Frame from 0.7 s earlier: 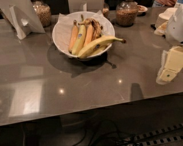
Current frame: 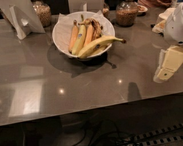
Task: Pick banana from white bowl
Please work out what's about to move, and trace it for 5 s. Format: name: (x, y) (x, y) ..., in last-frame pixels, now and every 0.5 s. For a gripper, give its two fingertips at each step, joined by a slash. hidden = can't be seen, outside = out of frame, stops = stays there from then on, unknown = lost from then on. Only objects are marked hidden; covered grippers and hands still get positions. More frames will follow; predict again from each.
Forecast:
robot gripper: (157, 81)/(153, 30) (144, 71)/(140, 19) (128, 60)/(125, 10) (117, 53)/(114, 4) (113, 51)/(109, 7) (107, 46)/(102, 15) (103, 44)/(99, 22) (101, 45)/(97, 25) (99, 46)/(94, 27) (97, 48)/(91, 30) (96, 49)/(90, 34)

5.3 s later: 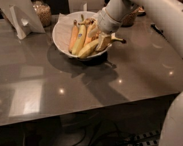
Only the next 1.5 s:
large yellow banana: (99, 44) (98, 43) (100, 40) (102, 36)
robot gripper: (97, 50)/(89, 36) (96, 50)/(90, 39) (98, 46)/(93, 36) (101, 42)/(96, 32)

